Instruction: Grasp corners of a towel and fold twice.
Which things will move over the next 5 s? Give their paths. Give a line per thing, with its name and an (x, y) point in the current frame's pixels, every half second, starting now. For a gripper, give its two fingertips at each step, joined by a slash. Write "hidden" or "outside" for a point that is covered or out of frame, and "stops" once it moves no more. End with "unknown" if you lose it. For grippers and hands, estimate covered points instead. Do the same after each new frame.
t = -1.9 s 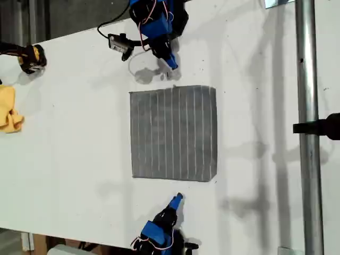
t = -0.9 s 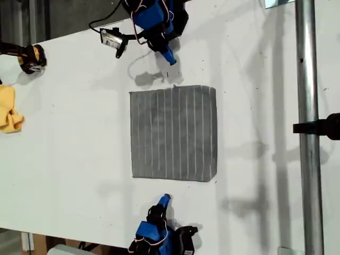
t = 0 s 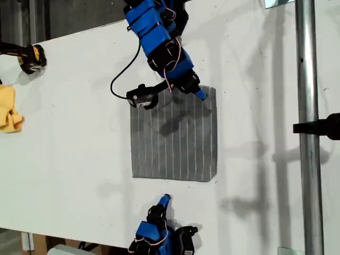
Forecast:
gray striped towel: (174, 133) (174, 133) (174, 133) (174, 132) (174, 132) (174, 132) (174, 132) (173, 132) (172, 133) (184, 137) (173, 138)
robot's left gripper: (168, 194)/(168, 194) (168, 194)/(168, 194) (168, 194)/(168, 194) (168, 199)/(168, 200) (190, 174)/(189, 175) (204, 171)/(201, 177) (207, 172)/(199, 185) (209, 168)/(202, 180) (208, 169)/(208, 170) (226, 177)/(225, 178) (191, 174)/(191, 175)
robot's right gripper: (197, 91)/(191, 82) (202, 84)/(194, 71) (206, 92)/(202, 84) (205, 91)/(205, 91) (205, 92)/(205, 92) (205, 92)/(205, 92) (206, 92)/(205, 91) (207, 91)/(207, 91) (210, 88)/(210, 88) (224, 86)/(223, 86) (185, 97)/(185, 97)

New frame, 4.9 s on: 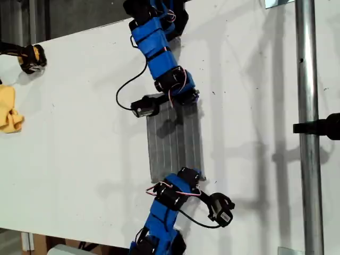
gray striped towel: (174, 138) (167, 138) (167, 138) (167, 138) (163, 139) (164, 137) (168, 135) stops
robot's left gripper: (197, 174)/(196, 175) (169, 174)/(169, 174) (178, 174)/(177, 174) (175, 176)/(175, 177) (151, 177)/(150, 178) (170, 179)/(170, 180) (171, 178)/(171, 178) (172, 185)/(168, 196) (170, 189)/(167, 198) (167, 198)/(164, 211) (167, 199)/(164, 211)
robot's right gripper: (192, 95)/(191, 95) (160, 102)/(160, 102) (177, 97)/(177, 97) (167, 98)/(167, 97) (143, 97)/(143, 97) (164, 92)/(164, 92) (164, 89)/(164, 89) (162, 88)/(162, 88) (181, 100)/(178, 89) (186, 103)/(183, 91) (187, 108)/(185, 98)

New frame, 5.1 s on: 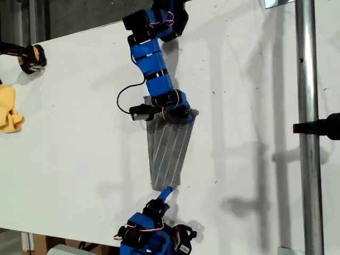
gray striped towel: (168, 138) (167, 138) (164, 133) (162, 129) (162, 128) (162, 128) (162, 128) (162, 128) (162, 128) (162, 128) (160, 119)
robot's left gripper: (167, 199)/(164, 211) (167, 199)/(164, 210) (168, 200)/(165, 211) (168, 201)/(165, 213) (169, 202)/(166, 213) (169, 204)/(168, 214) (170, 193)/(171, 199) (168, 194)/(170, 200) (168, 195)/(170, 201) stops
robot's right gripper: (188, 109)/(187, 103) (171, 97)/(171, 97) (156, 97)/(156, 97) (160, 88)/(160, 85) (145, 83)/(142, 72) (140, 70)/(140, 60) (154, 67)/(154, 65) (153, 67)/(155, 61) (151, 78)/(149, 63) (153, 83)/(149, 67) (157, 95)/(153, 83)

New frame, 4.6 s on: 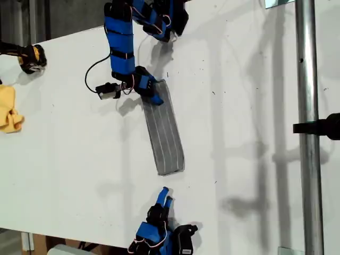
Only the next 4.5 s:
gray striped towel: (162, 128) (159, 116) (157, 105) (156, 96) (156, 110) (157, 114) (160, 117) stops
robot's right gripper: (155, 86)/(151, 70) (157, 96)/(155, 90) (150, 76)/(150, 75) (151, 65)/(151, 65) (147, 104)/(147, 104) (153, 122)/(153, 116) (142, 134)/(143, 127) (137, 97)/(137, 97) (161, 70)/(162, 69) (173, 65)/(173, 63)

